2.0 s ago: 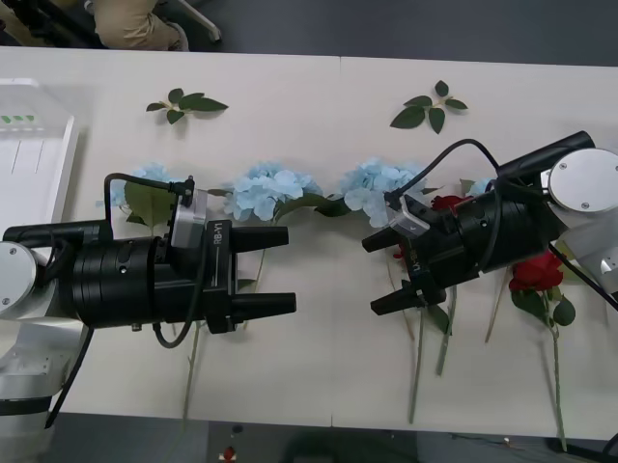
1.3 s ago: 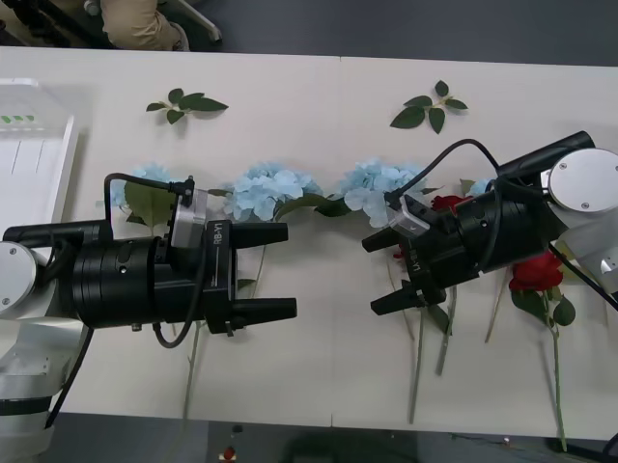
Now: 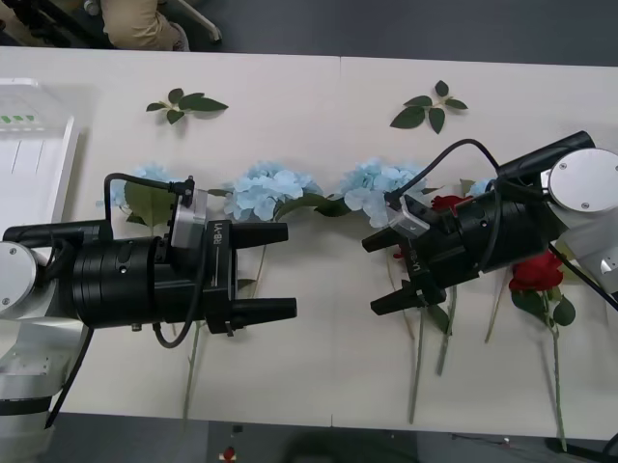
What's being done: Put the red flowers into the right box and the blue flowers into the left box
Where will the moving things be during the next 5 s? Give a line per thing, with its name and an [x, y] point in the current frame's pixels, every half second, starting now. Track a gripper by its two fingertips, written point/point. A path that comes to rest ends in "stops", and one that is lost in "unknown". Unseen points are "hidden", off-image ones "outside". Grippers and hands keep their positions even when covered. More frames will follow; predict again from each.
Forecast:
red rose: [544, 304] [544, 304] [544, 304] [544, 304] [544, 304] [544, 304] [544, 304] [544, 304] [548, 298] [567, 267] [587, 236]
robot's left gripper: [294, 303]/[287, 236] [294, 303]/[287, 236] [294, 303]/[287, 236] [293, 307]/[288, 240] [224, 292]/[223, 214] [162, 251]/[138, 223] [115, 249]/[73, 241] [146, 234]/[101, 227] [158, 231]/[113, 223] [179, 229]/[142, 220] [158, 225]/[157, 225]
robot's right gripper: [371, 303]/[363, 249] [371, 303]/[363, 249] [371, 303]/[363, 249] [371, 328]/[367, 274] [435, 336]/[457, 294] [507, 303]/[554, 295] [521, 297]/[569, 291] [538, 305]/[588, 300] [517, 319]/[561, 310] [540, 314]/[543, 313] [587, 250]/[587, 250]

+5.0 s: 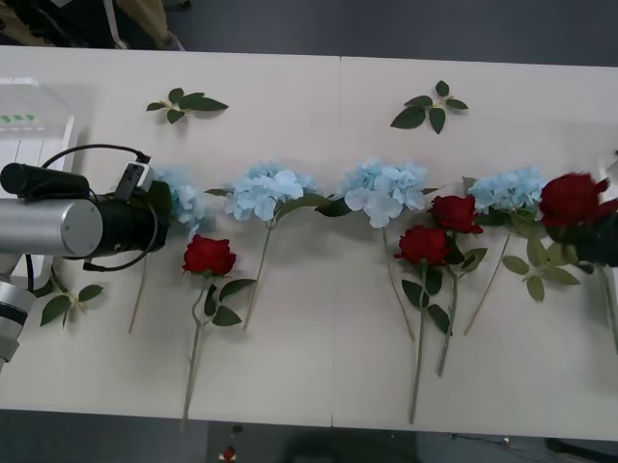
blue hydrangea: [155, 213] [134, 195] [3, 169] hidden hidden [10, 209] stops
red rose: [587, 236] hidden hidden hidden [615, 193] hidden hidden hidden hidden hidden hidden
blue hydrangea: [513, 213] [513, 213] [513, 213] [513, 213] [513, 213] [513, 213] [513, 213] [514, 212] [530, 178] [498, 168] [452, 165]
robot's left gripper: [158, 225]/[157, 225] [134, 209]/[133, 209] outside outside outside [5, 189]/outside [156, 237]/[109, 213] [207, 302]/[161, 277] [221, 321]/[177, 297] [219, 325]/[176, 301] [232, 309]/[188, 283]
robot's right gripper: [587, 250]/[587, 250] outside outside outside [560, 211]/[606, 226] [502, 241]/[549, 253] [478, 235]/[517, 248] [505, 240]/[507, 240] [509, 214]/[509, 214] [544, 181]/[544, 181] [453, 194]/[453, 194]

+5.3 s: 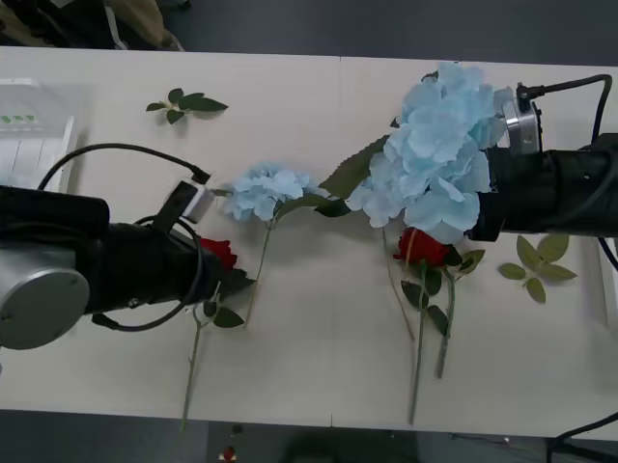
blue hydrangea: [425, 164] [408, 153] [377, 153] [363, 154] [361, 154] [358, 148] [353, 145] [364, 150] [380, 151] [379, 153] [347, 150]
robot's left gripper: [239, 275]/[193, 247] [238, 257]/[207, 220] [304, 264]/[278, 216] [354, 251]/[335, 219] [344, 234]/[344, 233] [367, 243]/[342, 207] [383, 260]/[351, 212] [383, 260]/[351, 212] [382, 258]/[350, 211] [382, 256]/[349, 210] [393, 246]/[360, 203]
robot's right gripper: [413, 182]/[413, 182] [394, 170]/[394, 170] [370, 172]/[370, 172] [348, 176]/[348, 176] [348, 176]/[348, 176] [347, 181]/[354, 149] [345, 194]/[356, 143] [361, 193]/[369, 142] [392, 168]/[393, 160] [398, 163]/[398, 162] [357, 171]/[357, 171]

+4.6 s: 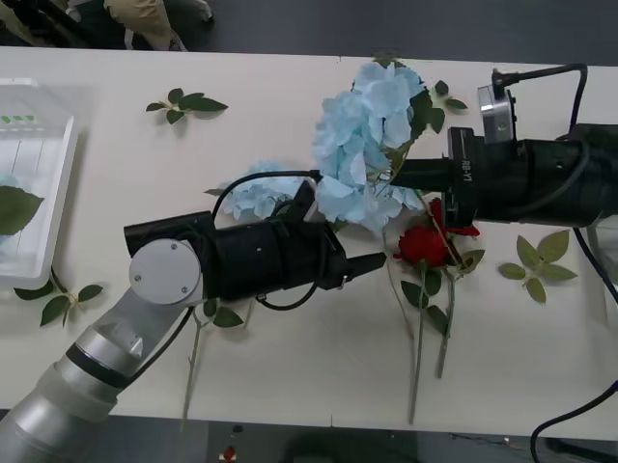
blue hydrangea: [378, 154] [340, 150] [339, 143] [338, 137] [355, 132] [365, 130] [353, 130] [257, 129] [53, 114] [5, 114] hidden
robot's left gripper: [382, 255]/[350, 208] [395, 245]/[361, 202] [394, 241]/[360, 199] [402, 231]/[380, 208] [391, 219]/[391, 219] [391, 219]/[391, 219] [391, 219]/[391, 219] [299, 245]/[299, 245] [60, 228]/[60, 228] outside outside
robot's right gripper: [390, 169]/[390, 169] [351, 163]/[351, 162] [346, 161]/[346, 160] [346, 152]/[346, 152] [367, 147]/[367, 146] [367, 156]/[371, 139] [369, 175]/[378, 131] [434, 194]/[446, 150] [556, 265]/[555, 231] [512, 249]/[533, 235] [443, 259]/[479, 248]

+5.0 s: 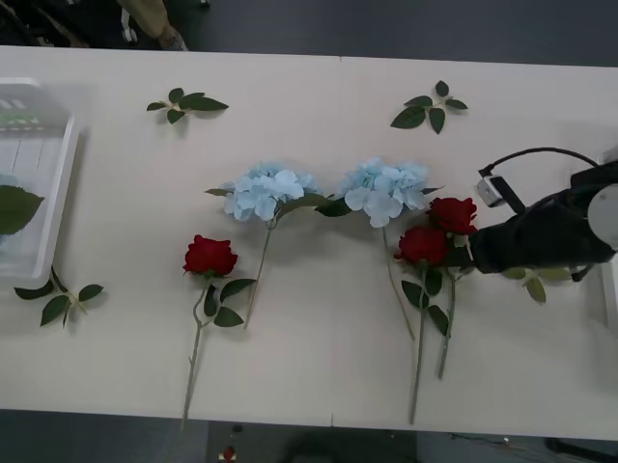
red rose: [454, 252] [452, 252] [439, 252] [435, 233] [469, 207] [484, 217] [489, 218] stops
red rose: [423, 285] [422, 287] [416, 284] [415, 263] [447, 236] [455, 252] [458, 255] stops
red rose: [210, 295] [210, 295] [210, 295] [210, 295] [210, 295] [210, 295] [210, 295] [210, 295] [216, 297] [228, 258] [304, 162]
robot's left gripper: outside outside outside [153, 216]/[122, 194] [217, 315]/[184, 295] [218, 349]/[185, 324] [216, 340]/[185, 316] [223, 349]/[184, 318] [208, 337]/[196, 327] [214, 307]/[214, 306] [273, 228]/[273, 228]
robot's right gripper: [443, 259]/[479, 248] [426, 264]/[465, 249] [415, 252]/[436, 245] [418, 231]/[425, 229] [463, 197]/[466, 198] [460, 204]/[495, 205] [487, 220]/[524, 222] [508, 225]/[549, 230] [481, 206]/[517, 220] [470, 202]/[507, 215] [484, 205]/[491, 208]

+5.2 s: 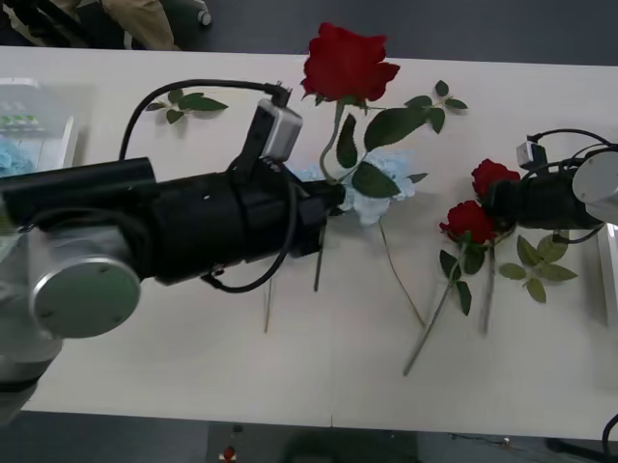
red rose: [495, 214] [520, 206] [603, 174] hidden hidden hidden hidden hidden hidden hidden hidden
red rose: [350, 116] [415, 75] [429, 82] stops
robot's left gripper: [341, 190]/[341, 190] [406, 141]/[405, 141] [419, 147]/[419, 147] stops
robot's right gripper: [485, 207]/[486, 208] [508, 201]/[509, 201] outside outside outside [604, 190]/outside [572, 210]/[562, 195] [458, 199]/[449, 171] [395, 213]/[388, 183] [365, 226]/[363, 200] [363, 211]/[363, 209]

